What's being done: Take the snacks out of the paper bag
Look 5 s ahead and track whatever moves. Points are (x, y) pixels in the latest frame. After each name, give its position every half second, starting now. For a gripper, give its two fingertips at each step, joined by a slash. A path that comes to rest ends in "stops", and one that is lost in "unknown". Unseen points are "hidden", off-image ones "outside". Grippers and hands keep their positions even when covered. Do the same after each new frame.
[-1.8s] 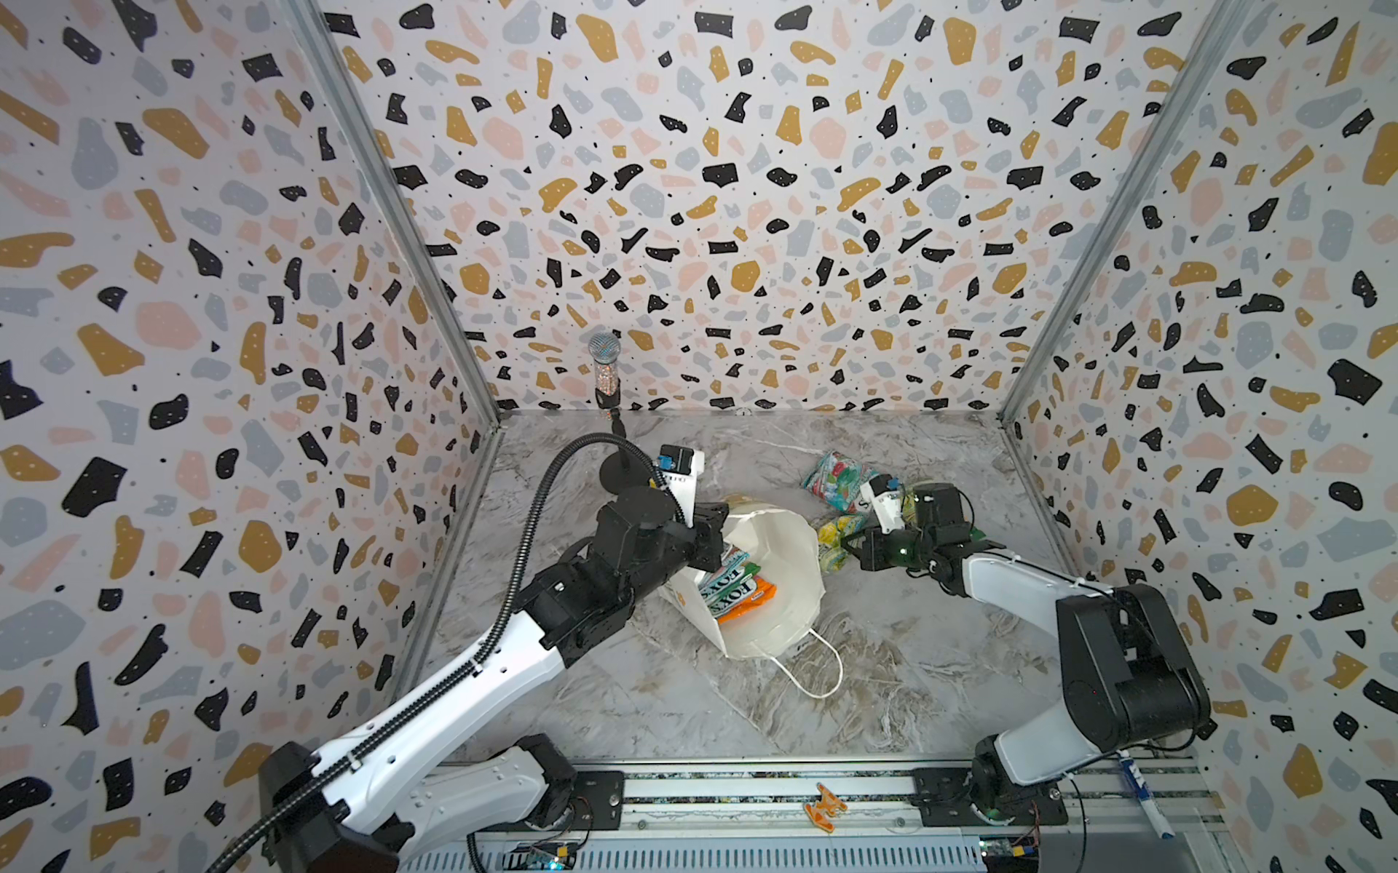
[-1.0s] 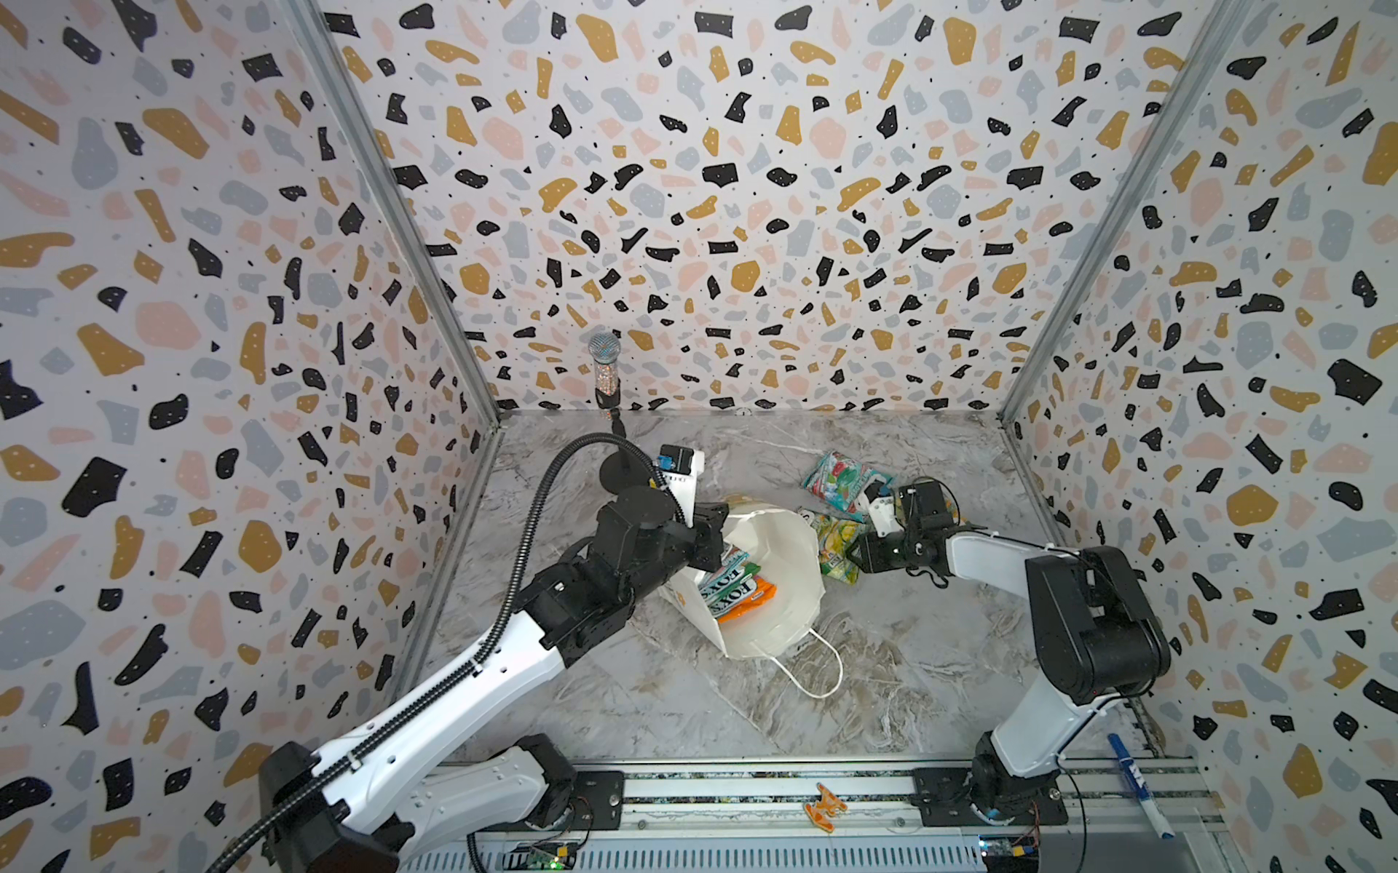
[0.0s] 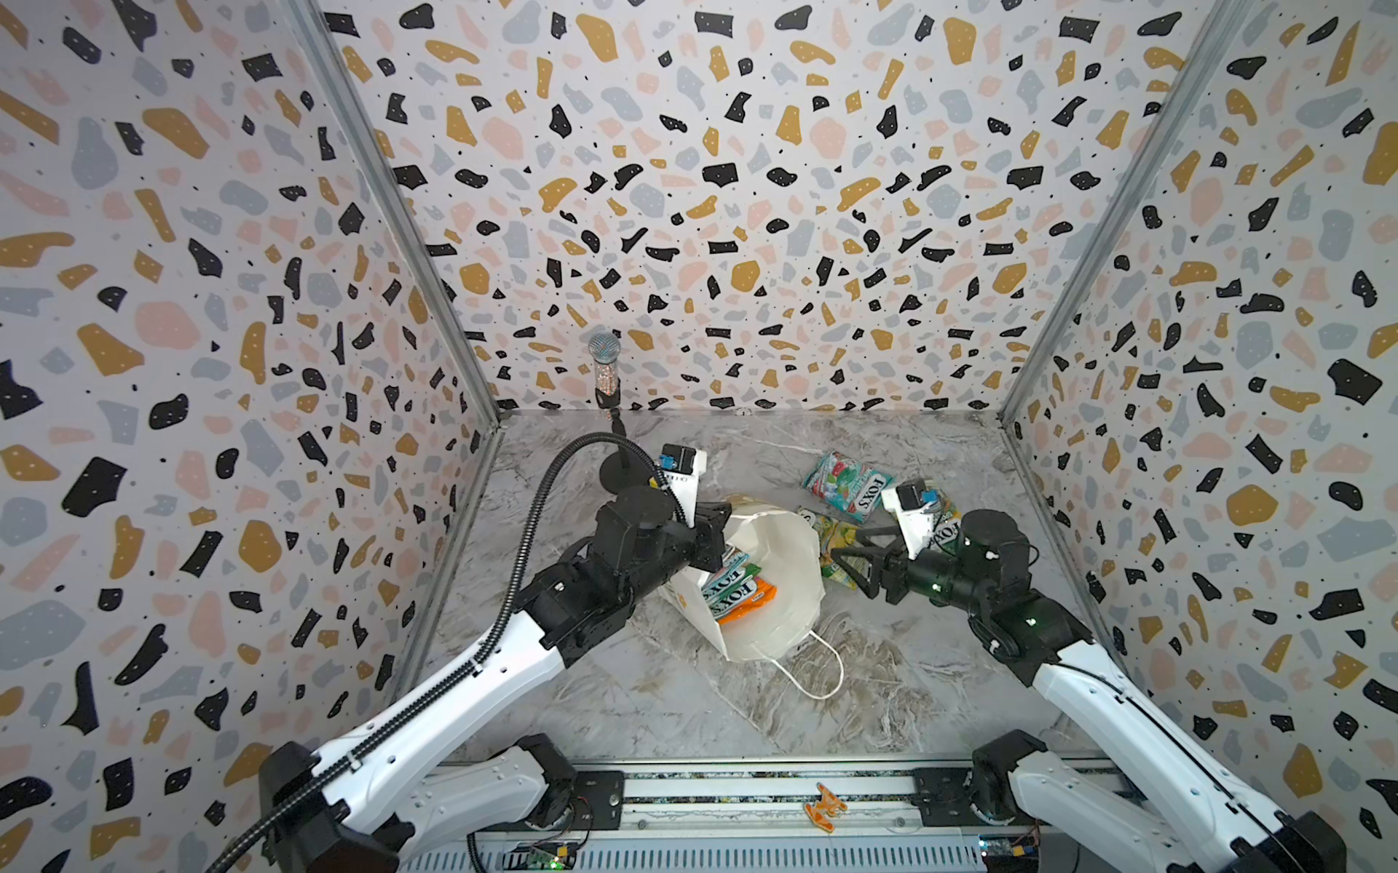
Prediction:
teal candy packet: (719, 570) (720, 571) (721, 572) (721, 572) (719, 572) (719, 570) (719, 570) (719, 570) (719, 572) (730, 574) (760, 570)
robot's right gripper: (832, 557)/(853, 540) (761, 620)/(780, 596) (736, 601)/(758, 588) (725, 586)/(746, 582) (713, 574)/(731, 575) (711, 568)/(729, 571) (713, 565)/(734, 568) (710, 563)/(729, 567) (715, 566)/(715, 566) (726, 571)/(726, 571) (763, 570)/(763, 570)

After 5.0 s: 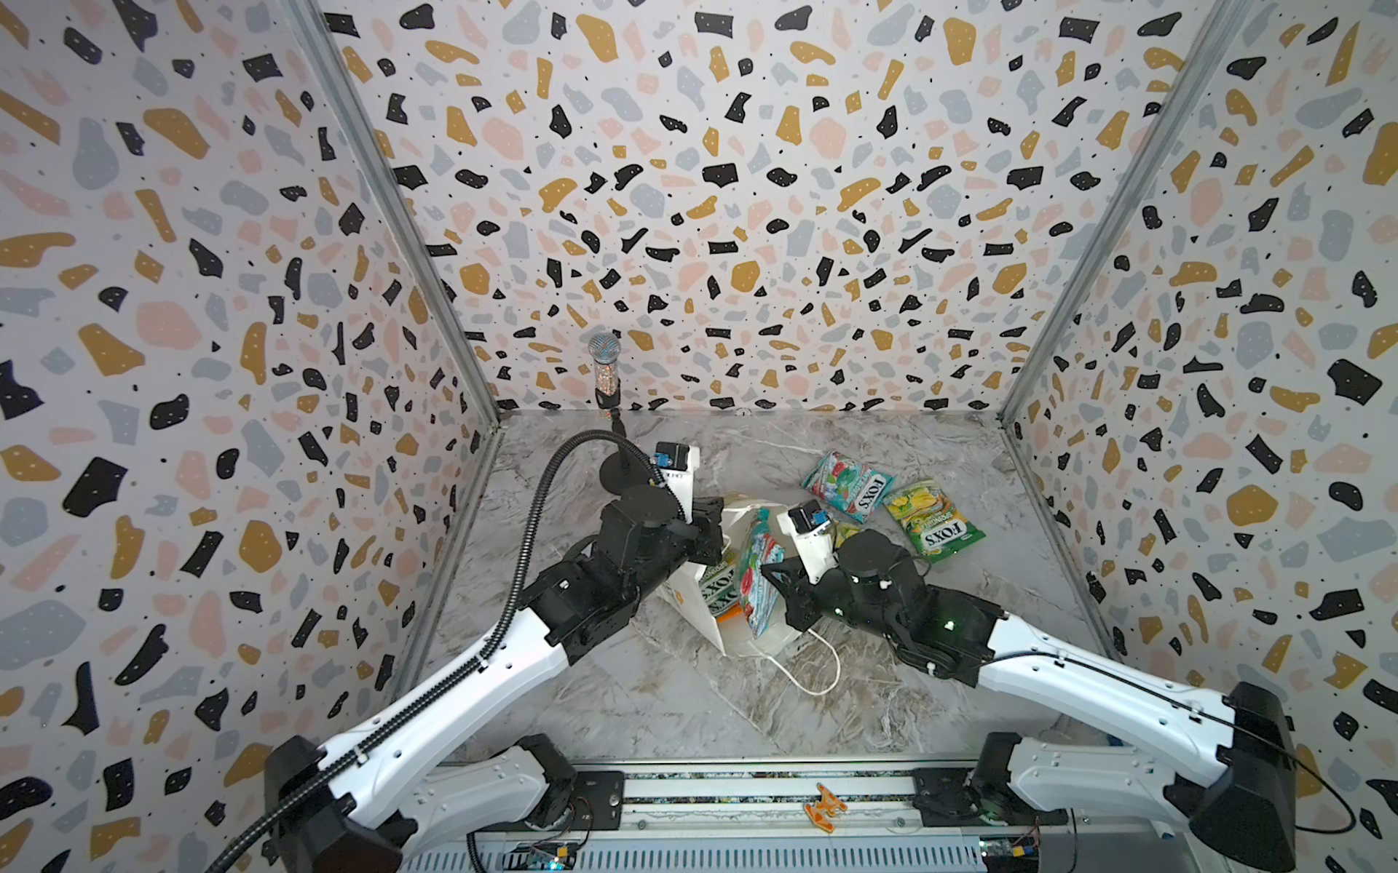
teal candy packet: (760, 570) (797, 567) (854, 554) (913, 548) (914, 566) (910, 570) (906, 575) (905, 580) stops
robot's right gripper: (763, 570)/(763, 570) (806, 563)/(806, 562) (862, 544)/(863, 543) (926, 533)/(927, 533) (906, 555)/(907, 555) (896, 551)/(897, 551) (903, 557)/(918, 558) (922, 558)/(955, 563) (919, 541)/(955, 546) (799, 583)/(821, 565) (743, 622)/(763, 600)

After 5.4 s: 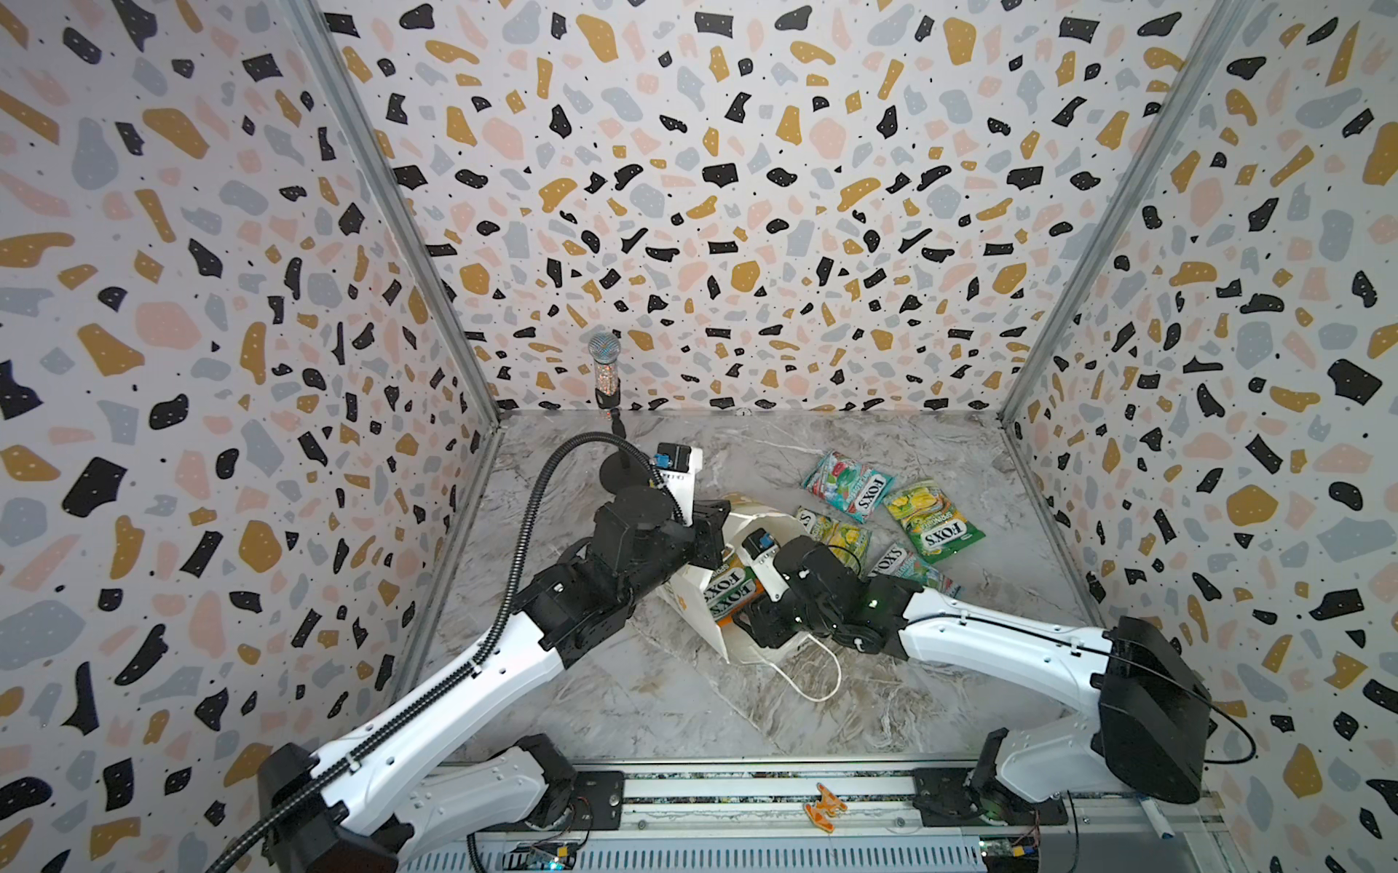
yellow-green candy packet: (719, 578) (719, 578) (719, 578) (719, 578) (719, 578) (719, 578) (722, 575) (740, 568) (765, 564) (789, 559) (854, 545)
robot's right gripper: (731, 617)/(754, 601) (720, 596)/(748, 595) (715, 583)/(743, 585) (716, 578)/(745, 581) (717, 579)/(747, 582) (715, 576)/(734, 579) (712, 574)/(713, 574) (725, 572)/(726, 571) (757, 559)/(758, 558) (798, 550)/(798, 550) (866, 533)/(866, 532)

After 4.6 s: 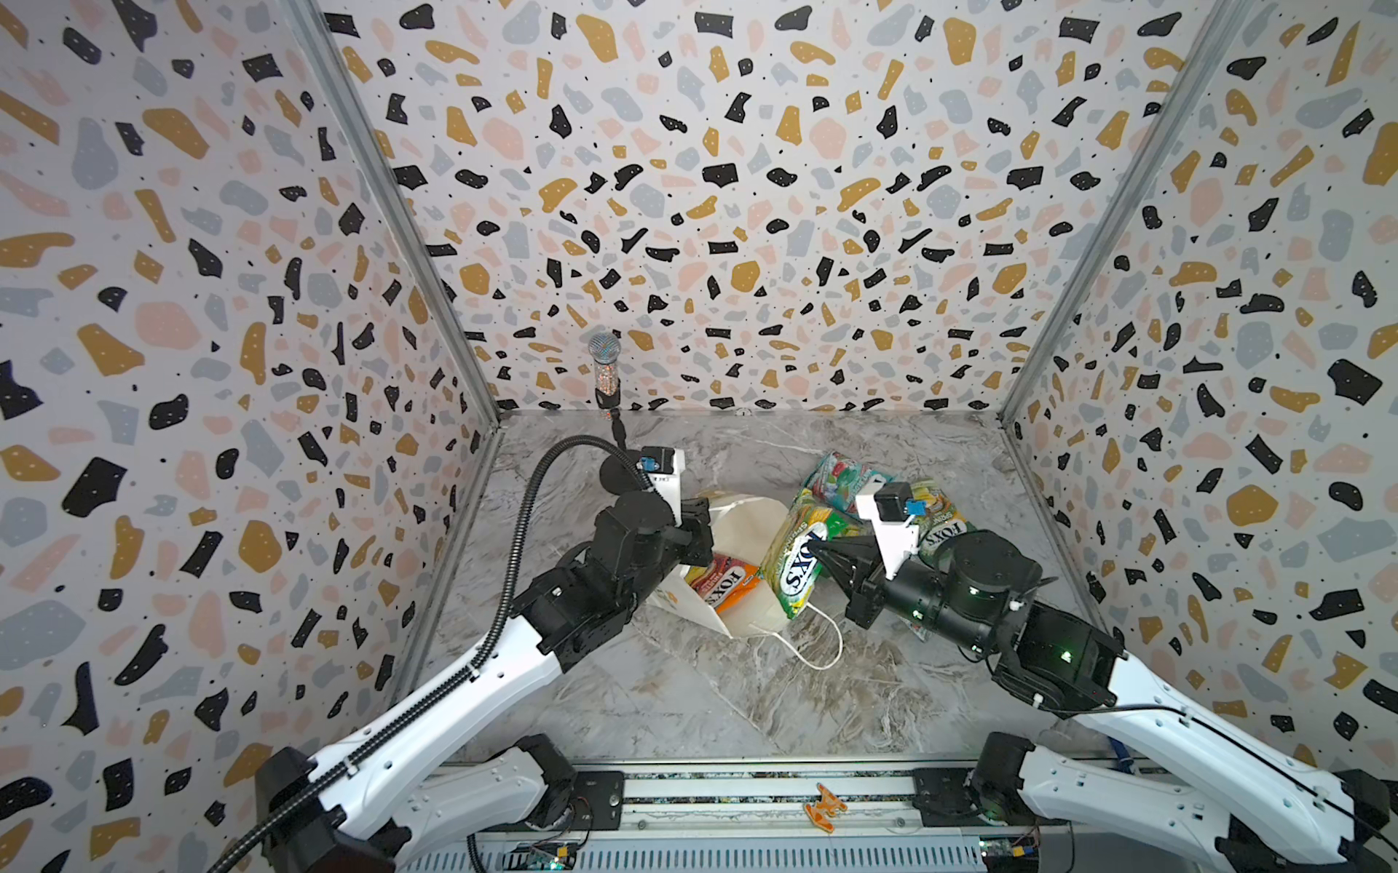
yellow-green candy packet: (804, 557) (872, 541) (885, 567) (831, 600) (806, 620) stops
robot's right gripper: (814, 546)/(814, 546) (875, 533)/(876, 533) (881, 559)/(882, 559) (825, 593)/(825, 592) (809, 604)/(810, 604) (828, 612)/(832, 611) (834, 601)/(862, 595) (823, 578)/(844, 569) (752, 628)/(771, 612) (727, 623)/(753, 613) (723, 608)/(756, 604)

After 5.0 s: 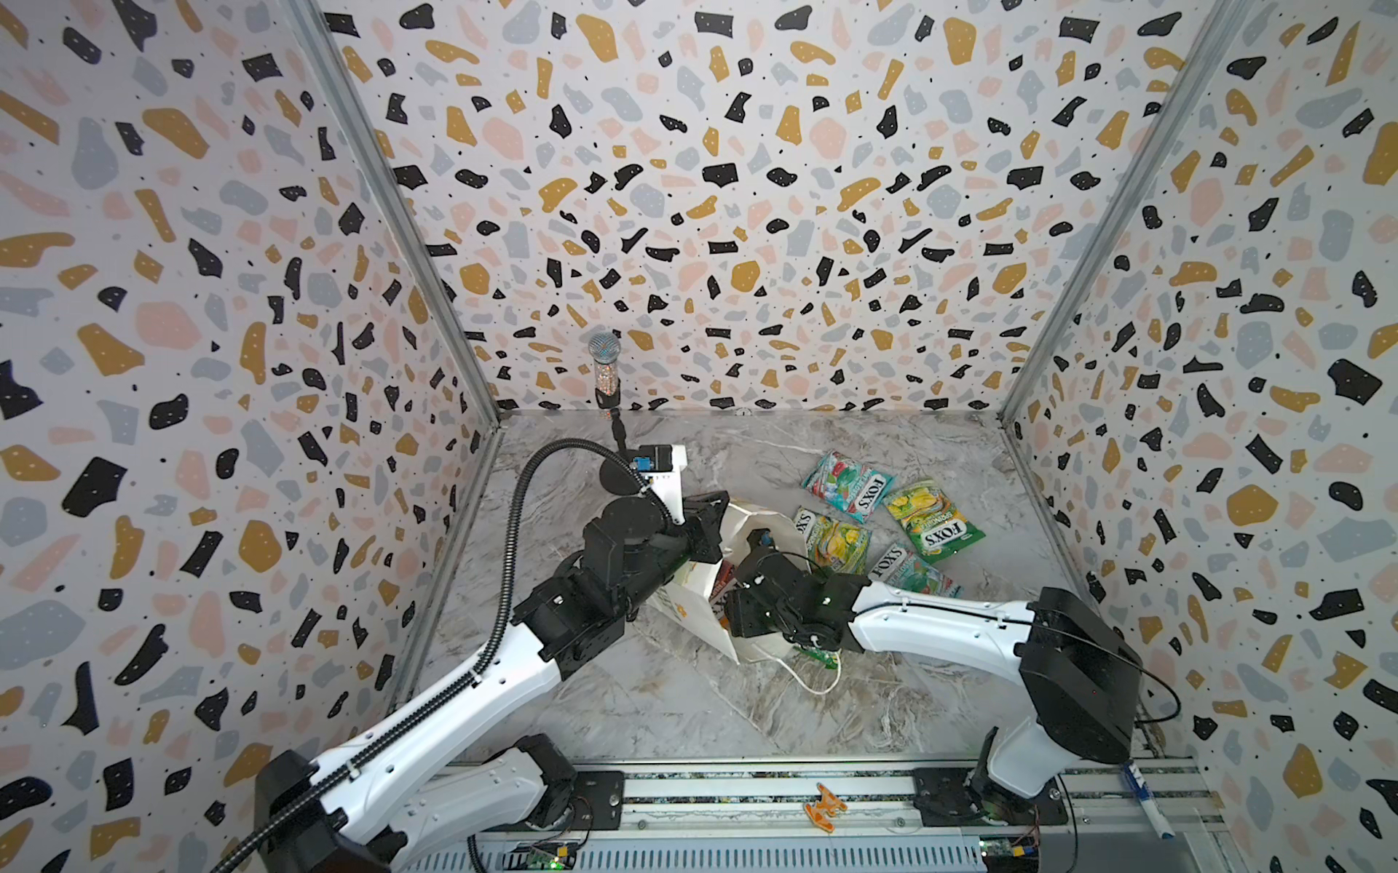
white paper bag: (723, 581) (719, 576) (714, 574) (712, 573) (711, 569) (707, 568) (693, 567) (676, 568) (664, 571) stops
orange candy packet: (721, 585) hidden hidden hidden (714, 574) (722, 565) (736, 561) (773, 551) (819, 522) (788, 480) (761, 461)
robot's left gripper: (726, 495)/(727, 495) (726, 495)/(727, 495) (728, 496)/(729, 496) (729, 498)/(730, 498) (709, 502)/(710, 502) (705, 501)/(706, 501) (700, 503)/(701, 503) (692, 506)/(694, 506) (677, 515)/(679, 515) stops
robot's right gripper: (723, 608)/(756, 604) (718, 603)/(752, 601) (708, 586)/(733, 590) (711, 581)/(712, 581) (721, 572)/(721, 572) (727, 558)/(728, 558) (744, 551)/(744, 551) (785, 535)/(786, 535) (844, 496)/(844, 496) (792, 470)/(793, 470) (765, 439)/(765, 439)

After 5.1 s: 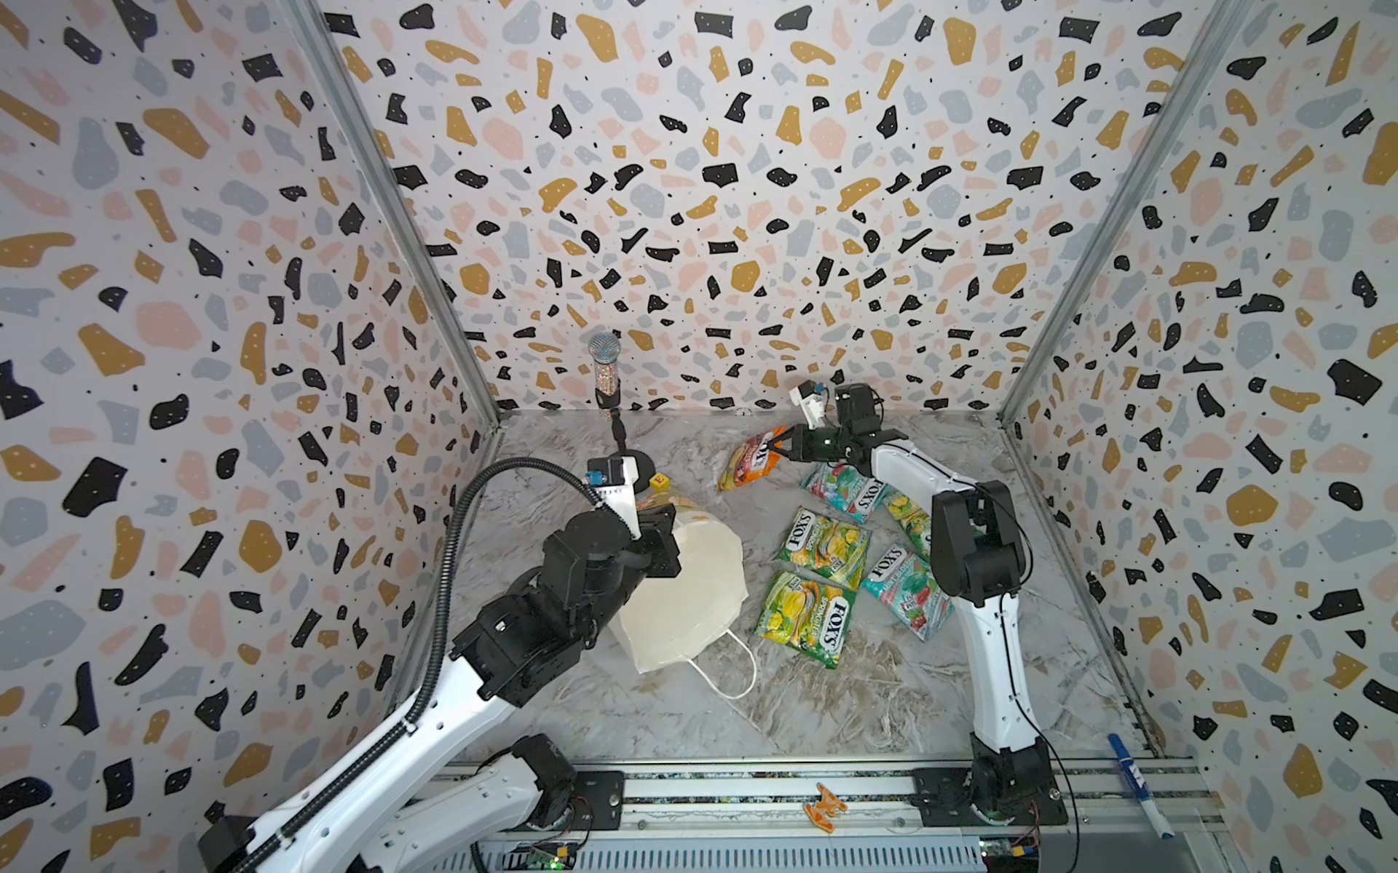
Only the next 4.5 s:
white paper bag: (666, 581) (666, 583) (668, 583) (671, 583) (677, 583) (682, 583) (684, 583) (690, 572) (702, 573) (710, 569)
robot's left gripper: (672, 509)/(674, 509) (675, 510)/(676, 510) (677, 510)/(678, 510) (680, 508)/(682, 508) (686, 499)/(687, 499) (688, 497)/(689, 497) (689, 496)/(690, 495) (692, 490)/(694, 489) (704, 489)/(705, 489) (704, 477)/(705, 477)
robot's right gripper: (767, 443)/(768, 443) (774, 453)/(776, 453) (774, 459)/(799, 460) (800, 459)/(826, 455) (800, 599)/(819, 580) (783, 681)/(800, 658) (774, 661)/(775, 660) (786, 610)/(786, 610) (803, 571)/(803, 571) (796, 542)/(796, 542)

